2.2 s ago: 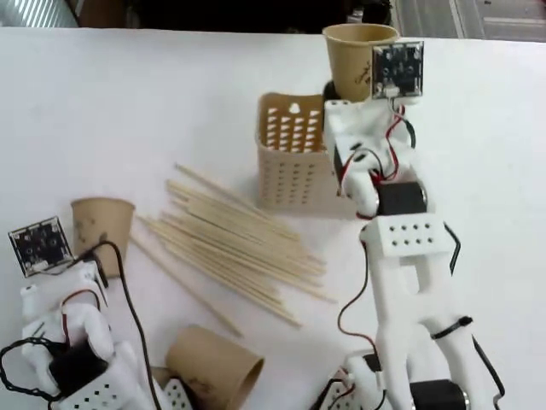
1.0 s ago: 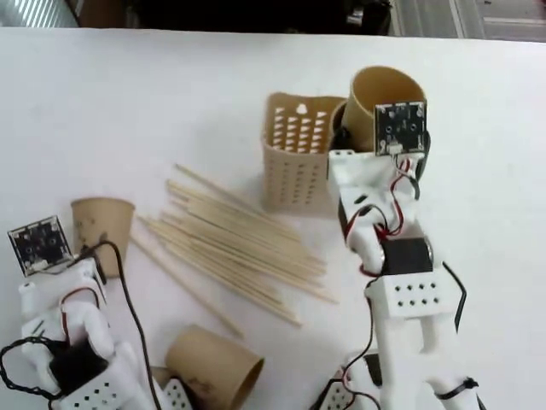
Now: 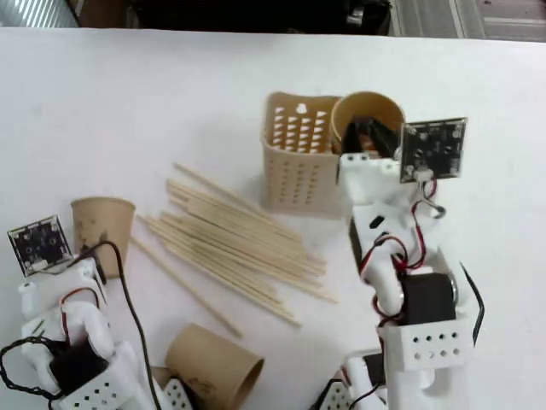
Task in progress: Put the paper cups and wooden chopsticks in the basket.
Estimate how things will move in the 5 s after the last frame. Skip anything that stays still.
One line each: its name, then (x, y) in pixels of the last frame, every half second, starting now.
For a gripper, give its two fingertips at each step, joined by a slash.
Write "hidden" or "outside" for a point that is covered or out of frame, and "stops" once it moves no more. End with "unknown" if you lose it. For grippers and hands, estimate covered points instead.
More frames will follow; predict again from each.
brown paper cup: (214, 368) (214, 368) (214, 368) (214, 368) (214, 368) (216, 368) (240, 352) (285, 271) (310, 207) (343, 107) (352, 98)
right gripper: (353, 122)/(367, 119) (281, 198)/(291, 191) (256, 271)/(271, 255) (243, 331)/(261, 302) (231, 364)/(247, 324) (230, 364)/(236, 334) (245, 340)/(251, 327) (296, 250)/(305, 241) (336, 179)/(346, 172) (375, 84)/(386, 77) (377, 85)/(389, 80)

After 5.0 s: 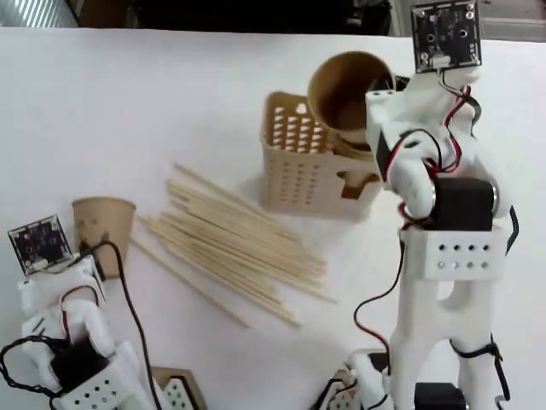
brown paper cup: (352, 98) (368, 125) stops
brown paper cup: (102, 237) (103, 237) (106, 237) (108, 237) (108, 237) (107, 236) (101, 225) (90, 203) (102, 126) (218, 26) (286, 31)
left gripper: (58, 248)/(81, 242) (58, 248)/(81, 242) (36, 260)/(56, 252) (3, 289)/(13, 279) (1, 309)/(8, 300) (2, 313)/(15, 303) (2, 313)/(15, 303) (2, 313)/(15, 303) (3, 307)/(19, 298) (78, 246)/(107, 241) (88, 247)/(117, 244)
right gripper: (377, 85)/(389, 80) (396, 104)/(411, 102) (350, 95)/(392, 93) (208, 168)/(242, 149) (116, 225)/(159, 194) (85, 250)/(136, 218) (82, 244)/(126, 224) (77, 225)/(119, 203) (96, 161)/(136, 132) (197, 50)/(253, 34) (261, 55)/(316, 46)

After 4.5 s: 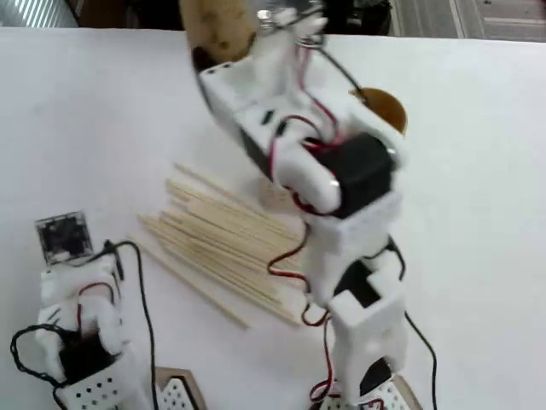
brown paper cup: (218, 26) (286, 31) (353, 37) (375, 60) (376, 93) (374, 115) (369, 123) stops
left gripper: (78, 246)/(107, 241) (88, 247)/(117, 244) (98, 247)/(127, 247) (102, 248)/(131, 248) (102, 248)/(131, 248) (102, 248)/(131, 248) (102, 248)/(131, 248) (102, 248)/(131, 248) (101, 248)/(130, 248) (98, 249)/(126, 248) (84, 253)/(110, 250)
right gripper: (197, 50)/(253, 34) (261, 55)/(316, 46) (325, 61)/(379, 57) (347, 84)/(405, 80) (343, 120)/(417, 112) (350, 137)/(448, 128) (377, 101)/(440, 89) (352, 127)/(365, 126) (294, 181)/(306, 174) (243, 228)/(258, 215) (222, 248)/(249, 225)

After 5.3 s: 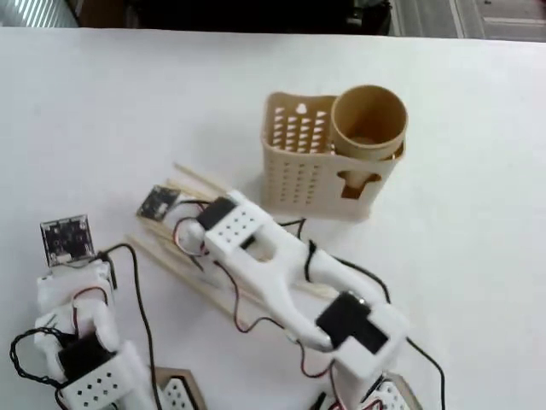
pair of wooden chopsticks: (235, 249) (235, 249) (235, 244) (238, 241) (240, 235) (238, 211) (234, 182) (233, 179) (235, 217) (231, 244) (229, 255)
wooden chopstick: (212, 258) (209, 255) (208, 245) (210, 242) stops
right gripper: (209, 261)/(243, 231) (224, 263)/(254, 234) (231, 253)/(244, 241) (236, 250)/(244, 243) (237, 243)/(244, 237) (238, 224)/(245, 219) (239, 203)/(247, 197) (239, 202)/(247, 196) (238, 231)/(245, 226) (231, 253)/(239, 247) (232, 269)/(241, 260)

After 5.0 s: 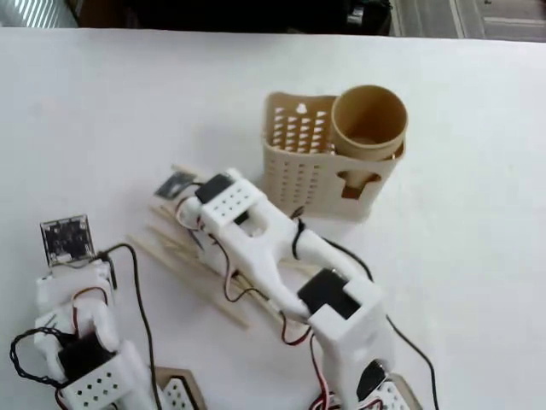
pair of wooden chopsticks: (229, 255) (224, 261) (224, 261) (224, 260) (224, 259) (224, 259) (224, 257) (224, 254) (225, 250) (231, 232) (215, 184)
right gripper: (232, 269)/(241, 260) (234, 269)/(247, 256) (233, 271)/(252, 253) (233, 261)/(259, 243) (237, 242)/(264, 226) (231, 245)/(258, 226) (230, 258)/(255, 238) (229, 263)/(245, 249) (230, 264)/(238, 257) (236, 245)/(243, 239) (228, 207)/(235, 201)

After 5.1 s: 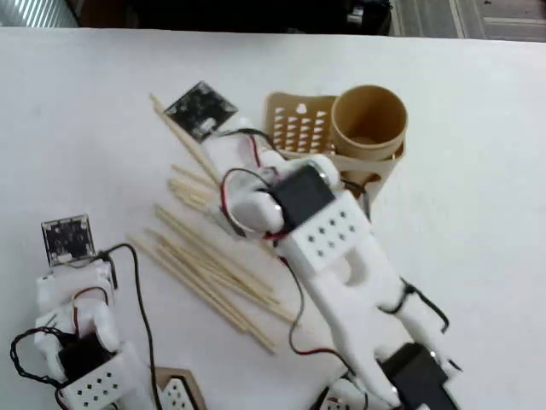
pair of wooden chopsticks: (211, 173) (249, 110) (288, 78) (291, 94) (282, 117) (282, 125) (282, 128) (282, 128) (282, 128) (282, 128) hidden
wooden chopstick: (213, 248) (213, 248) (213, 248) (213, 248) (213, 248) (213, 248) (213, 248) (212, 250) (211, 236) (210, 211) (214, 149)
right gripper: (225, 198)/(233, 192) (249, 129)/(260, 124) (280, 87)/(294, 84) (285, 94)/(305, 89) (273, 125)/(298, 115) (235, 205)/(258, 190) (211, 246)/(234, 227) (210, 256)/(224, 244) (214, 248)/(222, 240) (218, 228)/(226, 222) (222, 171)/(232, 164)

